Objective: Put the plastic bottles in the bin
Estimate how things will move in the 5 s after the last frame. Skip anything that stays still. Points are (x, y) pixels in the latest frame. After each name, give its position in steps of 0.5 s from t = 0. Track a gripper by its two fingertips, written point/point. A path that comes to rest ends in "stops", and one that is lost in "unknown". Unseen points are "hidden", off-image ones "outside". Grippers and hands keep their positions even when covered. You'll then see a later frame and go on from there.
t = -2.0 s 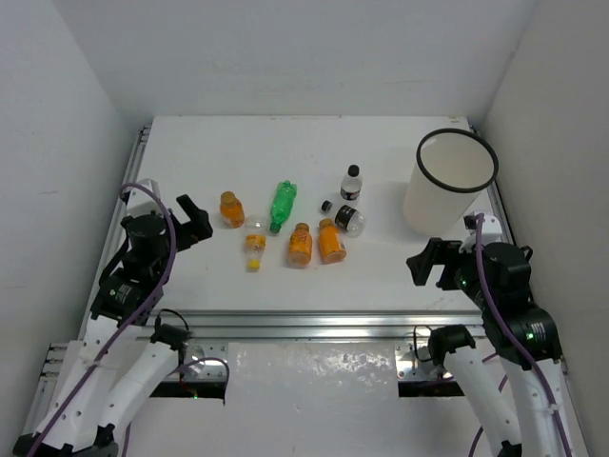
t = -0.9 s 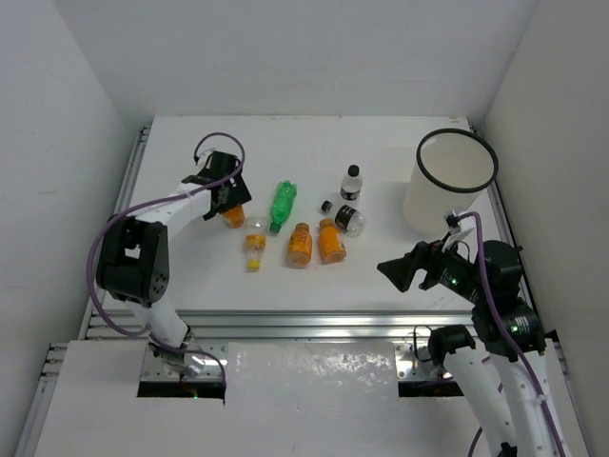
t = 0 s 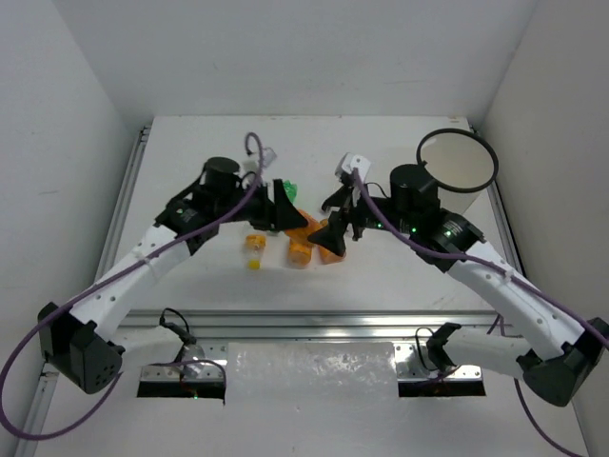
orange juice bottle: (299, 223) (315, 221) (353, 193) (455, 169) hidden hidden hidden hidden hidden hidden hidden
clear bottle with yellow cap: (255, 242) (255, 242) (255, 242) (255, 242) (255, 242) (251, 235) (268, 206) (291, 215) (396, 167) (454, 162) (449, 179)
robot's left gripper: (294, 220)/(305, 221) (316, 226)/(325, 229) (254, 185)/(287, 176) (232, 213)/(266, 202) (243, 235)/(273, 228) (242, 252)/(257, 248) (283, 215)/(292, 219) (304, 230)/(307, 239) (259, 201)/(287, 197) (253, 213)/(285, 208) (263, 205)/(293, 203)
robot's right gripper: (309, 237)/(324, 204) (311, 258)/(320, 228) (352, 206)/(369, 195) (441, 158)/(481, 161) (416, 161)/(457, 161) (376, 192)/(410, 189) (305, 227)/(313, 209) (289, 225)/(293, 204) (371, 141)/(387, 141) (457, 129)/(494, 143) (426, 145)/(462, 154)

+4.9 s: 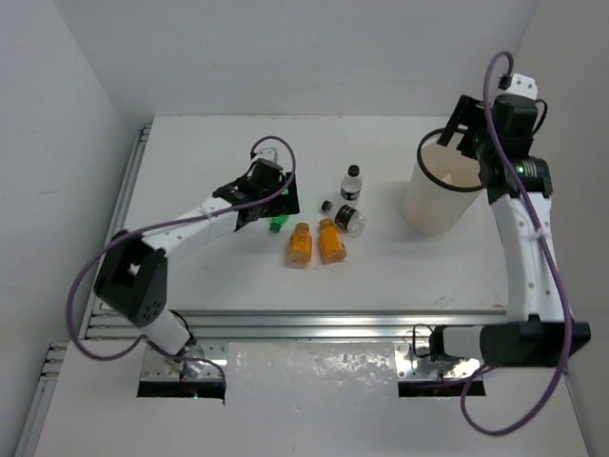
green plastic bottle: (283, 206) (281, 204) (290, 194) (316, 195) (442, 150) (461, 179) hidden hidden (458, 190) stops
orange juice bottle: (300, 246) (300, 246) (300, 246) (300, 246) (300, 246) (300, 246) (298, 239) (305, 236) (355, 202) (430, 165) (437, 163)
robot's left gripper: (263, 207)/(294, 204) (278, 205)/(283, 204) (288, 196)/(297, 198) (311, 198)/(321, 210) (266, 212)/(297, 207) (282, 242)/(313, 241) (289, 252)/(303, 252) (308, 243)/(317, 251) (297, 224)/(320, 235) (303, 237)/(333, 237) (314, 250)/(342, 248)
robot's right gripper: (447, 129)/(484, 142) (371, 180)/(398, 179) (320, 191)/(332, 184) (313, 184)/(319, 179) (463, 114)/(483, 125) (462, 124)/(497, 142) (399, 152)/(429, 159) (302, 218)/(313, 209) (322, 200)/(332, 197) (469, 115)/(500, 127) (454, 134)/(493, 149)

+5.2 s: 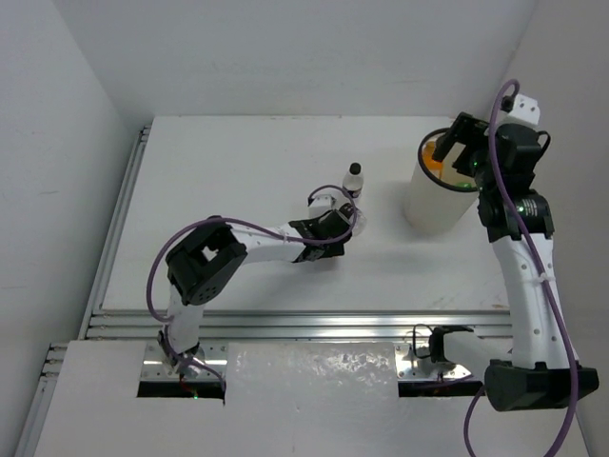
orange juice bottle: hidden (297, 243) (305, 231) (381, 159) (458, 162) hidden (451, 169) (451, 169) (451, 169) (451, 165) (453, 163)
clear bottle with black label: (353, 184) (353, 184) (353, 184) (353, 184) (353, 184) (353, 184) (353, 181) (364, 166) (469, 116) (470, 168) (464, 176)
robot's left gripper: (320, 248)/(336, 246) (289, 259)/(308, 259) (298, 252)/(311, 261) (284, 227)/(315, 230) (238, 247)/(275, 247) (228, 248)/(265, 250) stops
robot's right gripper: (440, 139)/(477, 151) (358, 187)/(382, 186) (294, 241)/(303, 231) (332, 185)/(343, 184) (449, 134)/(482, 145) (375, 142)/(412, 143) (339, 171)/(369, 168) (349, 165)/(361, 163) (467, 105)/(484, 108) (452, 115)/(491, 125) (338, 189)/(368, 173)

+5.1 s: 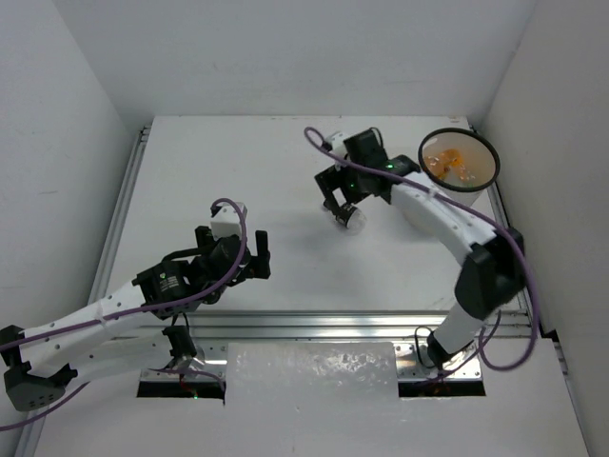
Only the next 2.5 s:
clear bottle with black label: (345, 215) (342, 204) (384, 170) (461, 138) (456, 157) (454, 163)
robot's left gripper: (231, 249)/(268, 252) (231, 248)/(268, 252) (230, 248)/(267, 251) (228, 247)/(265, 249) (201, 220)/(239, 210) (169, 228)/(206, 213)
robot's right gripper: (329, 205)/(356, 188) (336, 225)/(350, 213) (353, 172)/(371, 164) (442, 155)/(481, 158) (432, 186)/(471, 190) (426, 252)/(463, 250)

